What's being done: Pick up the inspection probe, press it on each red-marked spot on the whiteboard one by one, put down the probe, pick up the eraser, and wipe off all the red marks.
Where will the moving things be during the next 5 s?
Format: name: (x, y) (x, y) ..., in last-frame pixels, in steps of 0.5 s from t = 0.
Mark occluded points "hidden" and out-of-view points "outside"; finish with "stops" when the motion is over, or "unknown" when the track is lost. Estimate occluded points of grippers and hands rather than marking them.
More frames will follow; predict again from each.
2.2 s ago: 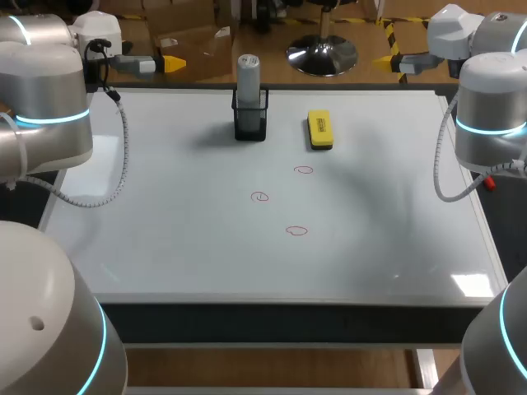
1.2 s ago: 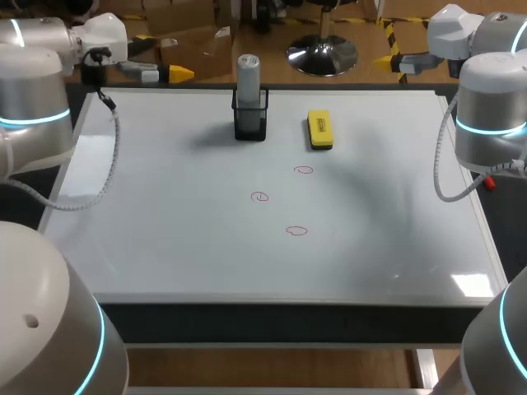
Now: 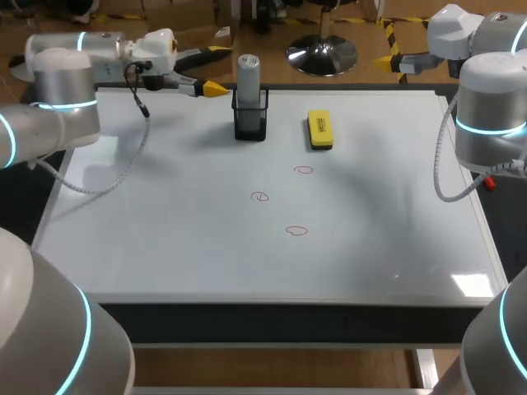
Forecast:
gray inspection probe: (249, 94) (249, 94) (249, 94) (249, 94) (248, 93) (249, 90) (249, 81) (248, 69) (247, 57) (231, 48) (205, 59)
robot's left gripper: (229, 68) (245, 69) (258, 72) (262, 74) (261, 75) (259, 72) (261, 59) (261, 48) (260, 34) (243, 21) (215, 34)

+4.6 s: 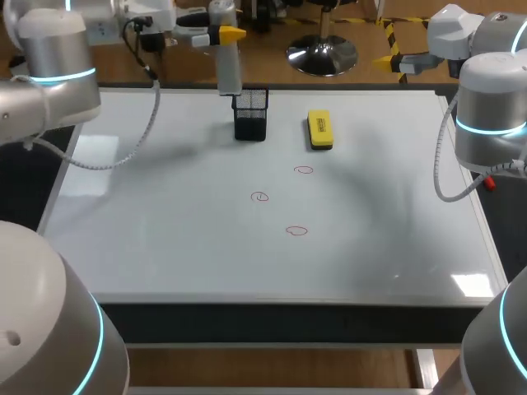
gray inspection probe: (226, 47) (200, 62) (174, 77) (171, 80) (168, 82) stops
robot's left gripper: (237, 21) (209, 37) (184, 54) (175, 61) stops
robot's right gripper: (399, 44) (399, 44) (399, 44) (399, 44) (390, 48) (364, 50) (361, 50) (360, 48) (345, 64) (345, 73) (341, 85)

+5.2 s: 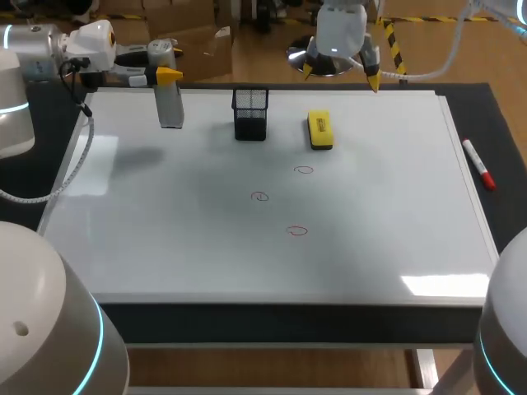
yellow whiteboard eraser: (320, 129) (320, 129) (320, 129) (320, 129) (320, 129) (321, 129) (325, 127) (345, 121) (380, 134) (416, 155) (428, 162)
robot's right gripper: (341, 86) (331, 86) (325, 105) (321, 117) (323, 126) (323, 128) (324, 127) (348, 118) (383, 132) (419, 155) (430, 163)

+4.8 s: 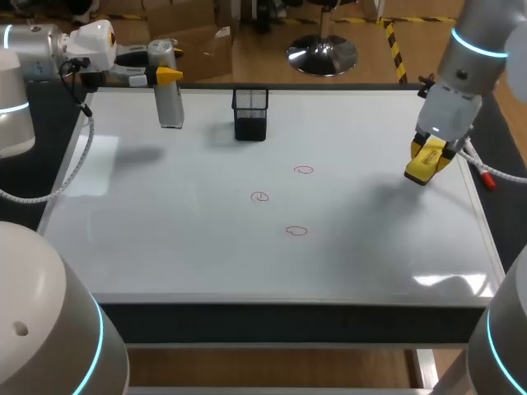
gray inspection probe: (166, 83) (166, 83) (170, 91) (175, 100) (197, 139) (221, 152) (243, 160) (256, 158) (261, 158) stops
robot's left gripper: (176, 61) (176, 61) (176, 61) (184, 72) (210, 117) (237, 136) (257, 137) (269, 136) (274, 137) stops

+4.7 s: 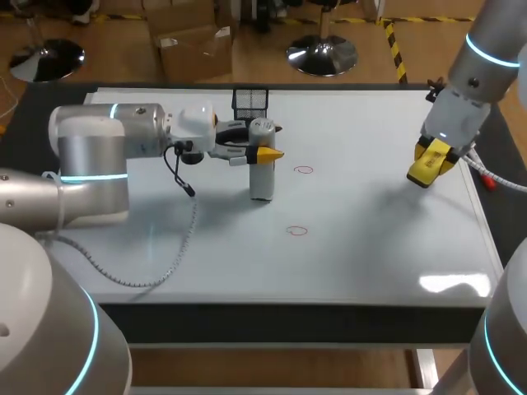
gray inspection probe: (262, 159) (259, 159) (256, 159) (250, 155) (231, 149) (203, 152) (177, 169) (152, 187) (137, 195) (128, 200) (128, 200)
yellow whiteboard eraser: (430, 163) (430, 163) (430, 163) (430, 163) (430, 163) (430, 163) (430, 163) (430, 163) (430, 163) (408, 163) (354, 162)
robot's left gripper: (275, 139) (273, 141) (275, 143) (261, 135) (245, 129) (215, 132) (187, 148) (157, 166) (135, 174) stops
robot's right gripper: (431, 164) (431, 164) (431, 164) (431, 164) (431, 164) (431, 164) (431, 164) (431, 164) (431, 164) (429, 164) (366, 158)

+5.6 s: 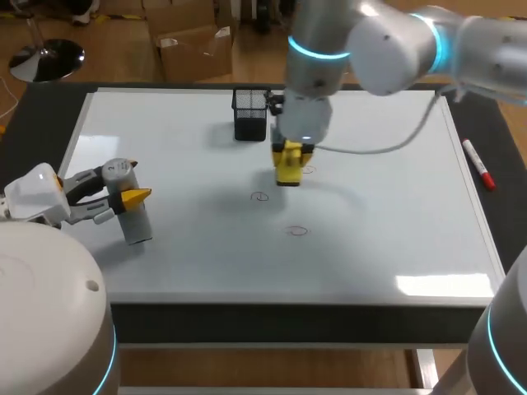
yellow whiteboard eraser: (290, 162) (274, 173) (259, 183) (252, 189) (265, 189) (282, 184) (319, 180) (370, 179) (406, 187) (438, 198) (440, 199)
robot's right gripper: (291, 162) (256, 174) (250, 186) (252, 190) (266, 188) (282, 186) (314, 173) (371, 175) (423, 189) (440, 198) (442, 199)

